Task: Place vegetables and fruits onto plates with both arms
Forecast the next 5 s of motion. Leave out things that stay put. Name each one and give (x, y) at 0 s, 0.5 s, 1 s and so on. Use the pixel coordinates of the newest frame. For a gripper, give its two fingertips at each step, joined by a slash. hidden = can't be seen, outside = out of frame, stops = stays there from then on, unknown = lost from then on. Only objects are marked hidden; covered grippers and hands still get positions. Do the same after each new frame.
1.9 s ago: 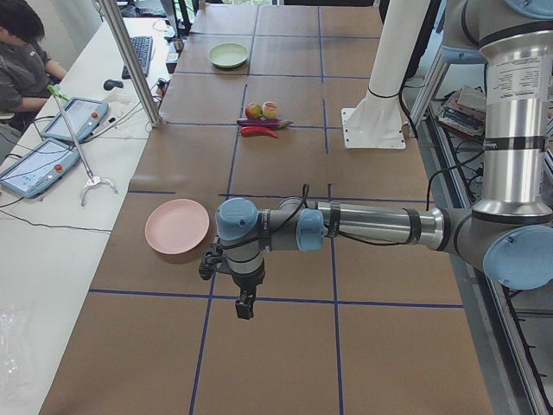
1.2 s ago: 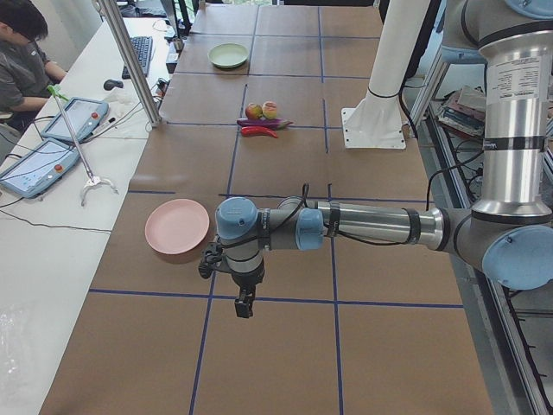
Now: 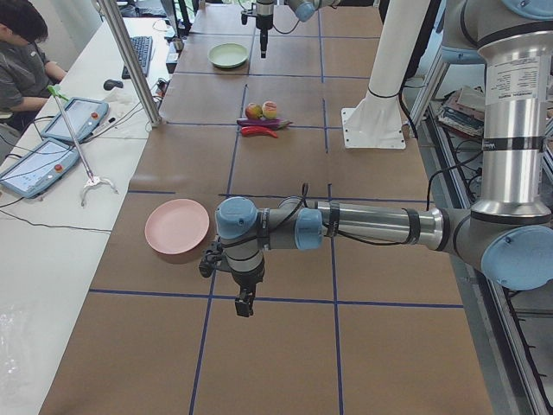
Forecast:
yellow-pink peach: (270, 110) (270, 110) (270, 110) (270, 106) (270, 100) (269, 93) (257, 78) (245, 63) (234, 49) stops
robot's right gripper: (266, 68)/(266, 59) (266, 95)/(267, 84) (263, 113)/(265, 101) (267, 115)/(268, 102) (269, 116)/(270, 104) (269, 101)/(270, 89) (254, 71)/(254, 59) (244, 46)/(242, 36) (234, 54)/(232, 46) stops

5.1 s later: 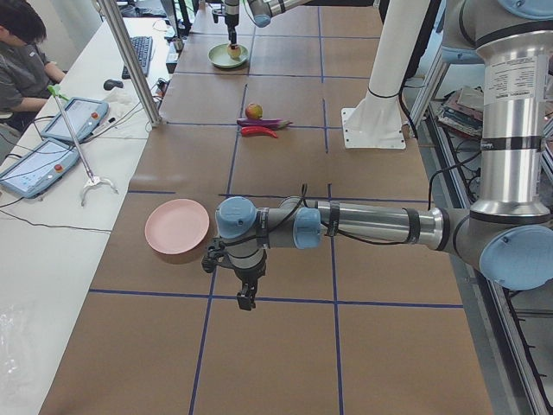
robot's left gripper: (251, 305)/(261, 275) (231, 273)/(246, 247) (222, 221)/(236, 198) (248, 165)/(255, 145) (280, 133)/(281, 115) (285, 122)/(282, 107) (278, 122)/(275, 108) (276, 124)/(273, 111) (276, 126)/(273, 114) (274, 128)/(272, 118) (274, 123)/(273, 119)
robot's right gripper: (232, 48)/(230, 40) (233, 34)/(232, 27) (250, 21)/(249, 15) (261, 13)/(260, 5) stops

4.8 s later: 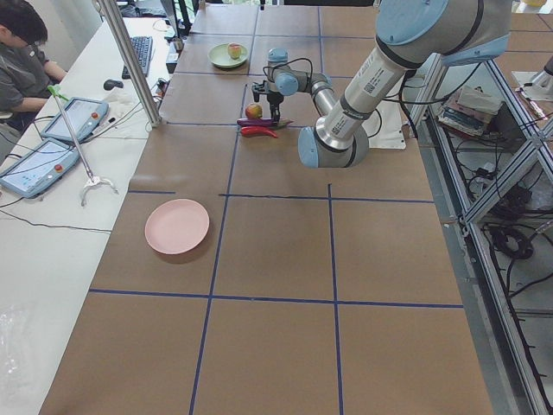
purple eggplant: (264, 123) (240, 128) (216, 135) (175, 184) (165, 212) (168, 227) stops
robot's left gripper: (274, 126)/(273, 121) (267, 119)/(265, 114) (229, 138)/(228, 134) (183, 186)/(184, 181) (173, 222)/(174, 216) (187, 235)/(190, 221) (180, 236)/(185, 213) (163, 239)/(173, 215) (176, 258)/(190, 231) (185, 262)/(199, 235) (185, 260)/(198, 233)
robot's right gripper: (262, 11)/(261, 2) (262, 11)/(261, 2) (261, 11)/(260, 3) (260, 12)/(259, 4) (260, 12)/(258, 4) (259, 11)/(258, 3) (257, 17)/(255, 10) (251, 36)/(250, 29) (256, 53)/(254, 46) (257, 78)/(257, 68) (252, 103)/(255, 91)

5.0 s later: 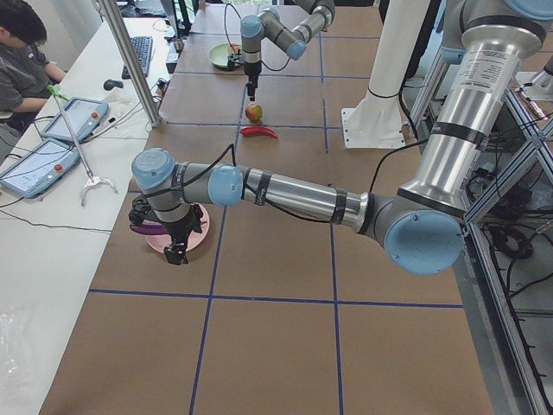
red-green pomegranate: (253, 112) (253, 112) (253, 112) (250, 108) (244, 101) (238, 94) (233, 79) (228, 64) (224, 53) (225, 56) (226, 58)
robot's left gripper: (185, 261)/(198, 233) (185, 258)/(197, 230) (185, 258)/(198, 230) (185, 258)/(198, 230) (185, 258)/(198, 231) (189, 263)/(201, 235) (204, 277)/(214, 248) (205, 276)/(215, 247) (205, 275)/(215, 246) (204, 274)/(215, 246) (206, 268)/(217, 241)
robot's right gripper: (252, 102)/(255, 90) (253, 110)/(256, 97) (252, 114)/(254, 101) (252, 118)/(254, 105) (250, 116)/(252, 104) (234, 95)/(236, 84) (224, 66)/(224, 56) (224, 59)/(222, 49) (227, 58)/(224, 49) (224, 54)/(221, 44) (226, 34)/(224, 25)

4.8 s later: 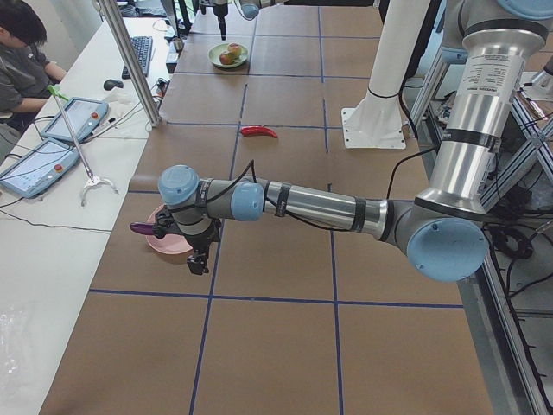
red chili pepper: (258, 131) hidden hidden hidden hidden (258, 131) (251, 131) (241, 131) (213, 154) (193, 182) (179, 210)
robot's left gripper: (205, 271)/(216, 243) (207, 257)/(219, 232) (220, 215)/(230, 194) (242, 168)/(245, 151) (262, 139)/(261, 125) (259, 133)/(258, 120) (258, 135)/(257, 126) (246, 133)/(246, 129) (209, 160)/(208, 156) (189, 196)/(188, 192) (177, 218)/(178, 213)
robot's right gripper: (223, 43)/(221, 33) (241, 18)/(239, 10) (271, 11)/(270, 3) stops

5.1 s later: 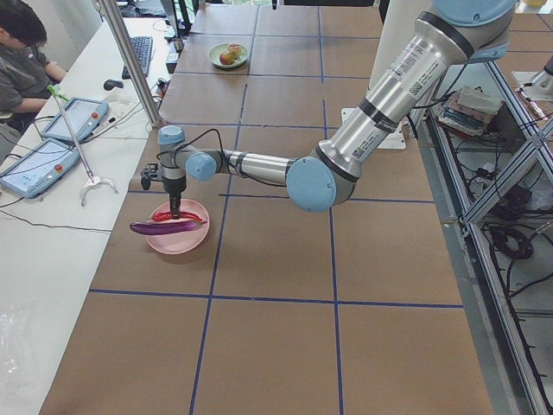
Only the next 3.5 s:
robot's left gripper: (174, 220)/(176, 211) (170, 228)/(176, 207) (174, 255)/(185, 231) (214, 275)/(224, 247) (255, 285)/(262, 256) (261, 290)/(266, 260) (259, 286)/(264, 257) (258, 284)/(264, 255)

